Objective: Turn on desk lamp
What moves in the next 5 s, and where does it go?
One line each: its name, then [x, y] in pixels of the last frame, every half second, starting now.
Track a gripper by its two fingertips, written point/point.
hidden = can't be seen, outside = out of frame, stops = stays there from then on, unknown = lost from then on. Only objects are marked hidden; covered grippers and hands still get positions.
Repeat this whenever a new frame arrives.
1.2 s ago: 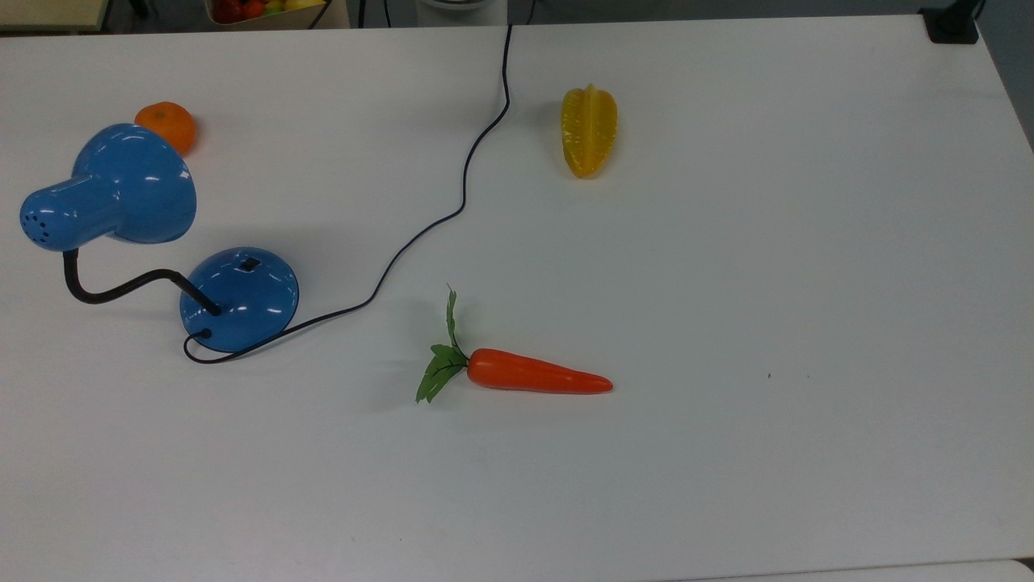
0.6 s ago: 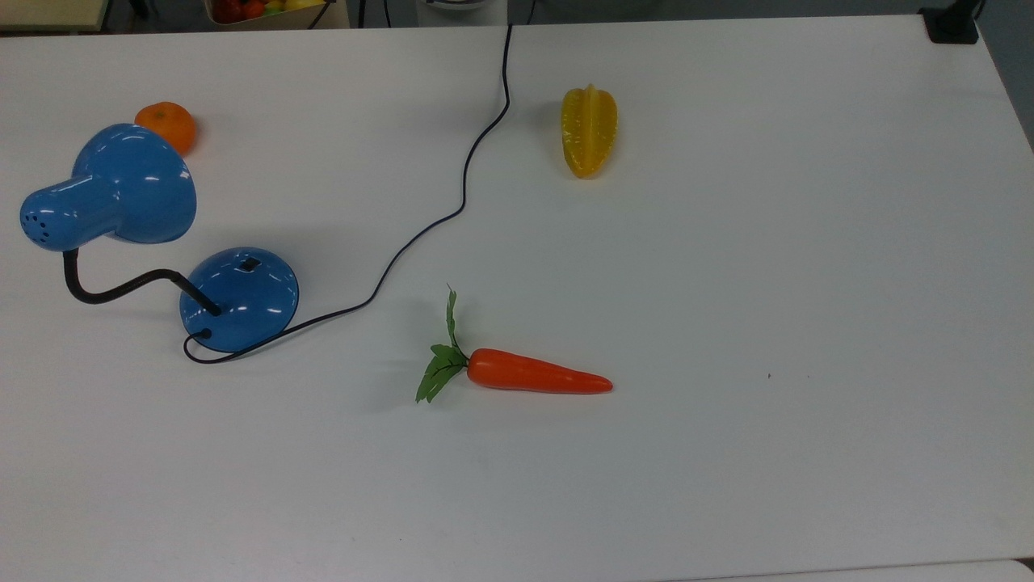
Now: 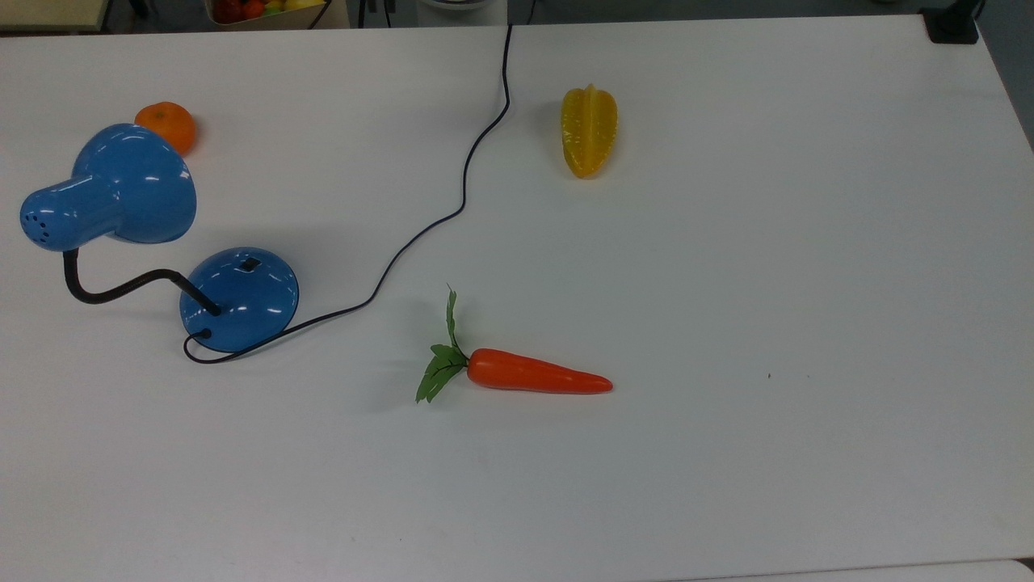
gripper: [373, 5]/[389, 5] [381, 10]/[382, 10] [364, 86]/[365, 86] [341, 161]/[341, 161] [306, 218]/[307, 218] [272, 242]/[273, 243] [258, 260]/[259, 260] [250, 268]/[251, 269] [249, 269]/[250, 269] [277, 234]/[277, 235] [375, 180]/[375, 180]

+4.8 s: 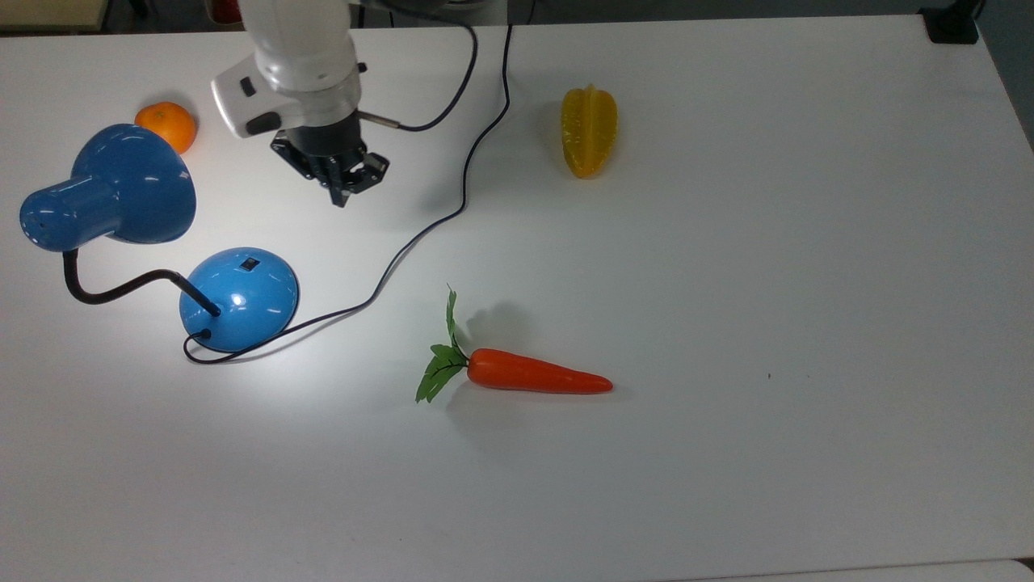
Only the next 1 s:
gripper: [342, 200]/[343, 200] [422, 122]/[423, 122] [417, 57]/[427, 57]

